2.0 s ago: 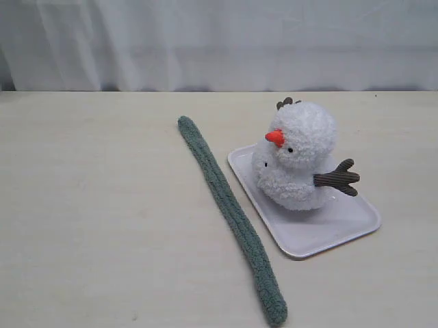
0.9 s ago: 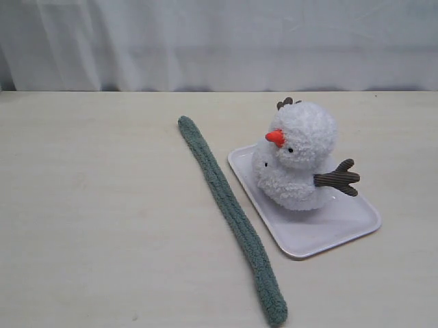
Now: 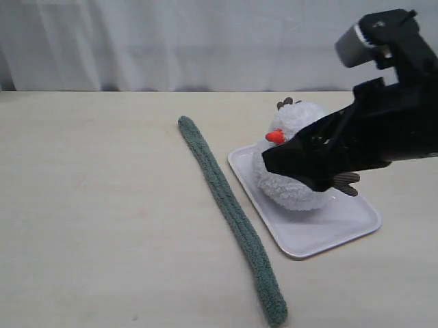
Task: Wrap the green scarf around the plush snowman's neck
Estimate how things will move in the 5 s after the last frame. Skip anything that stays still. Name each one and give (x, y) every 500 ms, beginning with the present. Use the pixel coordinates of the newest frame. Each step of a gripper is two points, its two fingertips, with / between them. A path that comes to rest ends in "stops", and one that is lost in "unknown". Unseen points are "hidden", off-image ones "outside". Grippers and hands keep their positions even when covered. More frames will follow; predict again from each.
green scarf: (233, 215) (233, 215) (233, 215) (233, 215) (233, 215) (233, 215) (233, 213) (233, 140) (315, 123) (306, 107) (305, 129)
robot's right gripper: (269, 160)/(318, 133) (202, 195)/(249, 160) (198, 212)/(230, 186) (197, 208)/(229, 186) (212, 211)/(240, 189) (214, 204)/(226, 194) (214, 187)/(216, 185) (234, 98)/(237, 95) (316, 62)/(320, 60) (313, 38)/(317, 36) (315, 67)/(319, 65)

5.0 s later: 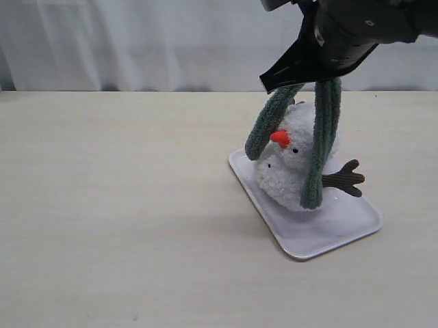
green scarf: (305, 129) (316, 141) (321, 146) (322, 147) (323, 148) (323, 149) (323, 149) (323, 149) (320, 146) (318, 144) (316, 147)
robot's right gripper: (315, 67)/(319, 65) (337, 98)/(341, 96) (341, 126)/(344, 125) (331, 125)/(344, 120) (338, 116)/(363, 105) (328, 117)/(355, 107) (352, 145)/(379, 143) (335, 160)/(360, 157) (331, 130)/(334, 130) (343, 128)/(347, 128) (333, 154)/(346, 155)

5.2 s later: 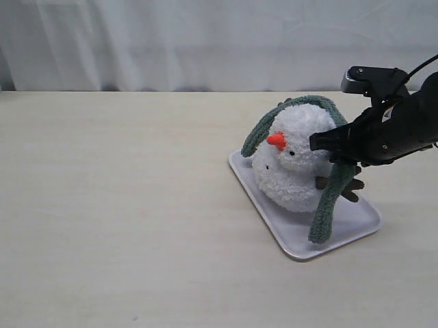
green scarf: (315, 150) (315, 148) (315, 148) (315, 148) (315, 148) (314, 148) (308, 147) (305, 150) (307, 154) stops
robot's right gripper: (328, 155)/(348, 156) (333, 139)/(367, 141) (345, 150)/(362, 150) (347, 203)/(350, 203) (343, 215)/(346, 215) (326, 211)/(328, 211) (305, 203)/(307, 203) (263, 213)/(276, 212) (268, 128)/(277, 125) (361, 91)/(364, 91) (341, 117)/(344, 117)

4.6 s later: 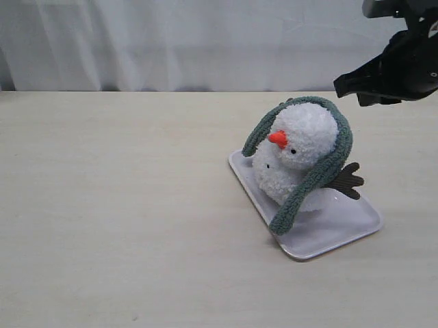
green scarf: (307, 154) (307, 154) (305, 155) (303, 156) (302, 156) (299, 157) (297, 158) (294, 159) (300, 156) (298, 152) (294, 141)
white plush snowman: (298, 159) (298, 159) (298, 159) (298, 159) (298, 159) (296, 159) (294, 159) (292, 159) (297, 154) (297, 153) (295, 142)
white rectangular tray: (305, 197) (305, 197) (305, 197) (305, 197) (305, 197) (305, 197) (305, 197) (305, 197) (308, 186) (302, 176) (295, 171)
robot's right gripper: (360, 99)/(363, 98) (338, 120)/(341, 120) (330, 134)/(333, 133) (331, 128)/(334, 128) (310, 93)/(330, 91) (284, 124)/(325, 113) (280, 134)/(319, 122) (283, 140)/(297, 126) (304, 141)/(312, 123) (309, 145)/(309, 125) (308, 141)/(303, 100)

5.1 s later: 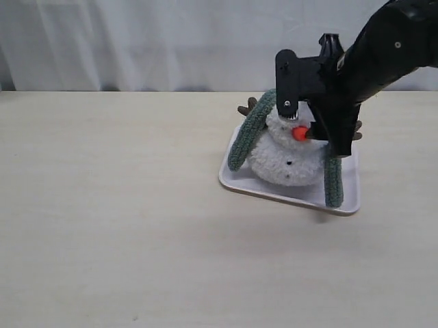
green scarf: (294, 139) (294, 139) (294, 139) (294, 139) (294, 139) (294, 140) (294, 140) (294, 139) (294, 139) (292, 141) (291, 149)
robot's right gripper: (308, 136)/(306, 94) (279, 97)/(302, 68) (249, 130)/(283, 124) (221, 131)/(260, 127) (252, 79)/(255, 79) (263, 103)/(265, 102) (267, 113)/(270, 112) (257, 92)/(259, 91) (261, 100)/(263, 99) (271, 93)/(273, 92) (267, 112)/(270, 111)

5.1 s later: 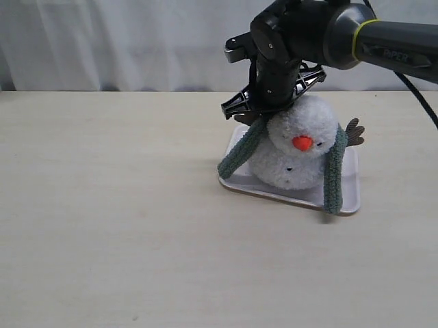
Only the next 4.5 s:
green scarf: (291, 150) (291, 150) (292, 150) (292, 150) (292, 150) (292, 150) (292, 150) (292, 150) (297, 148) (309, 152)
robot's right gripper: (266, 115)/(268, 114) (257, 110)/(260, 110) (208, 141)/(234, 135) (222, 173)/(249, 161) (206, 179)/(244, 173) (206, 169)/(243, 169) (205, 174)/(239, 173) (215, 170)/(232, 168) (231, 167)/(234, 167) (268, 181)/(270, 180)

